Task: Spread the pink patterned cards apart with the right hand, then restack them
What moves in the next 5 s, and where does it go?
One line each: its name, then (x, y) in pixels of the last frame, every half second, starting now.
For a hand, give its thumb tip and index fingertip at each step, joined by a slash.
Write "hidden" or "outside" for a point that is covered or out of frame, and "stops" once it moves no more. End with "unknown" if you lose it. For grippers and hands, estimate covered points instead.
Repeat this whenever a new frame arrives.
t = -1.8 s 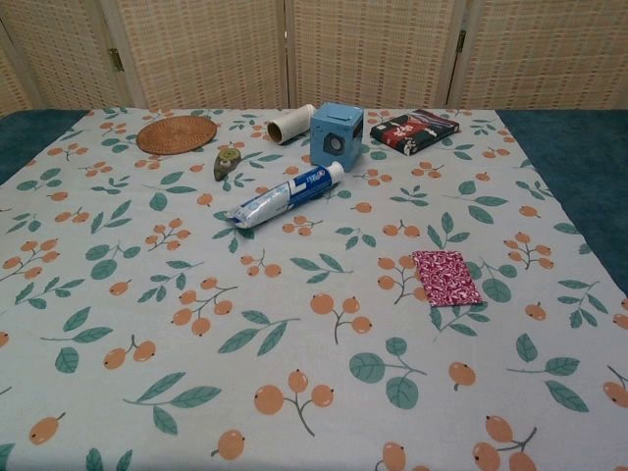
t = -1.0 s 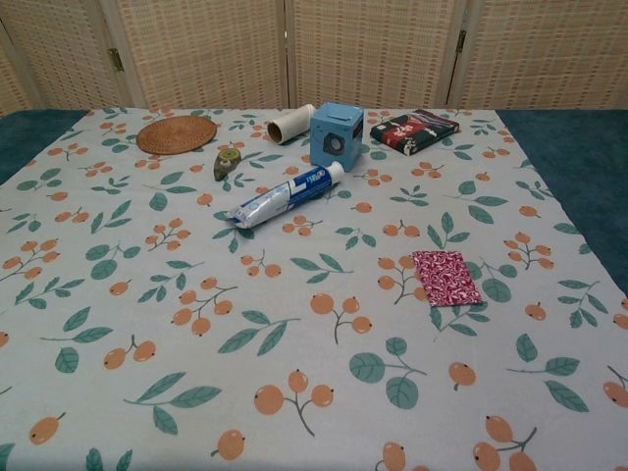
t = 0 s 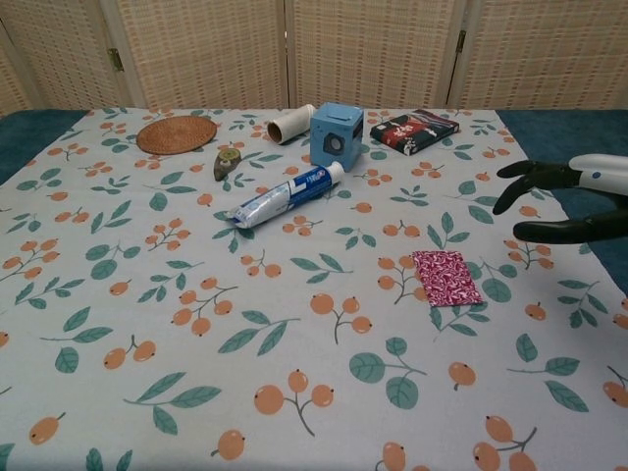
pink patterned card: (446, 278) (446, 278) (446, 278) (449, 284) (459, 307) (470, 338) (470, 338) (470, 337) (465, 331) stops
pink patterned card: (446, 278) (446, 278) (446, 278) (448, 281) (453, 292) (457, 305) (457, 305) (457, 305) (487, 299) (503, 297) (510, 297)
five-fingered robot hand: (516, 231)/(496, 211) (480, 252)/(472, 232) (451, 271)/(451, 249) (443, 289)/(443, 263) (457, 322)/(450, 288) (475, 354)/(461, 311) (470, 325)/(461, 284) (462, 326)/(457, 289) (511, 314)/(506, 277) (517, 321)/(510, 284) (530, 315)/(524, 279)

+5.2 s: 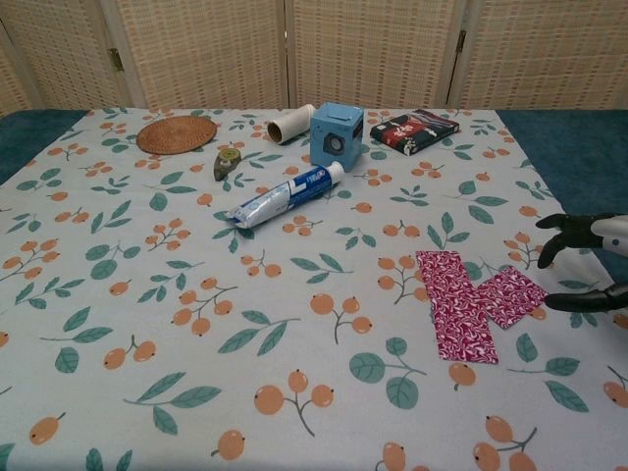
pink patterned card: (464, 330) (464, 330) (464, 332) (467, 335) (467, 335) (467, 335) (466, 346) (470, 354) stops
pink patterned card: (510, 297) (511, 297) (511, 294) (524, 291) stops
five-fingered robot hand: (548, 301)/(542, 266) (516, 351)/(499, 306) (522, 374)/(502, 325) (553, 358)/(532, 312) (553, 329)/(534, 288) (488, 341)/(474, 300) (469, 371)/(452, 320) (472, 358)/(453, 302) (468, 290)/(455, 239) (454, 294)/(437, 241) (454, 300)/(436, 243)

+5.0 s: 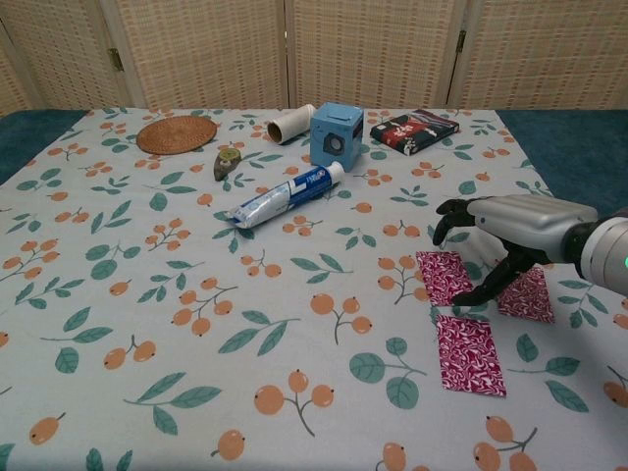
pink patterned card: (447, 278) (447, 278) (446, 277) (446, 276) (451, 275) (459, 295) (460, 332) (464, 345) (464, 348) (464, 354) (464, 354)
five-fingered robot hand: (454, 300)/(436, 243) (452, 306)/(433, 246) (447, 305)/(431, 248) (450, 305)/(435, 248) (457, 303)/(443, 247) (466, 326)/(448, 264) (466, 366)/(446, 297) (472, 380)/(450, 308) (474, 384)/(448, 307) (486, 373)/(461, 293) (526, 326)/(508, 256)

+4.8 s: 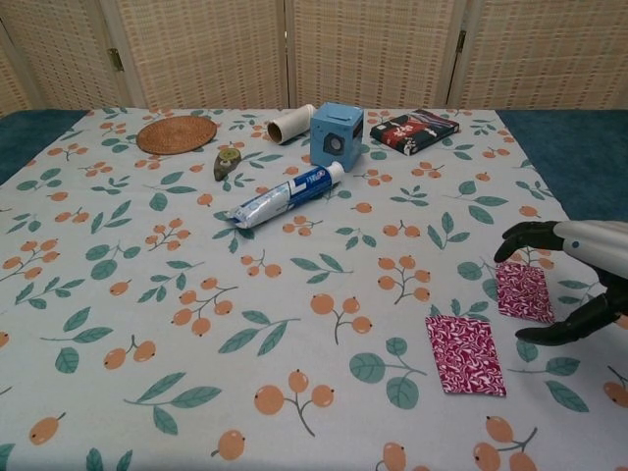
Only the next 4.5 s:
pink patterned card: (523, 290) (523, 290) (523, 290) (523, 290) (526, 291) (492, 310) (468, 332) (463, 351) (467, 349) (465, 355)
five-fingered robot hand: (518, 335)/(498, 260) (538, 313)/(525, 250) (524, 320)/(514, 259) (527, 320)/(517, 260) (534, 325)/(518, 260) (508, 343)/(485, 277) (488, 365)/(460, 296) (482, 387)/(451, 314) (488, 389)/(450, 308) (503, 366)/(464, 283)

